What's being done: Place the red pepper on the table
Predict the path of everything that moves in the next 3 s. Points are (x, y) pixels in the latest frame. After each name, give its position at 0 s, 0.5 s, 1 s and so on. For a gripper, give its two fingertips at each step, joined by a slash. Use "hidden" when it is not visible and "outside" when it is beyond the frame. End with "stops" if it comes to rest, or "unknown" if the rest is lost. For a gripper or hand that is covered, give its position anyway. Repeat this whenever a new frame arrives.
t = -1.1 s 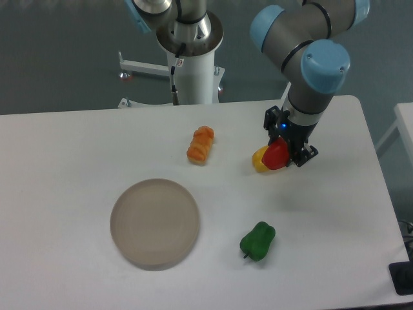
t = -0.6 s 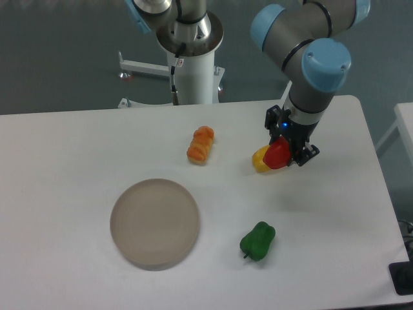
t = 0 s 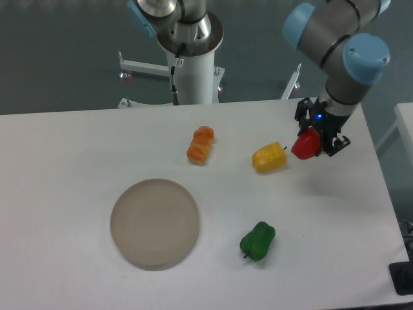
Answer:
gripper: (315, 148)/(308, 141) (323, 147)/(318, 139) (310, 146)/(302, 132) (319, 150)/(303, 124) (315, 158)/(295, 131) (297, 177)/(272, 150) (295, 179)/(271, 152)

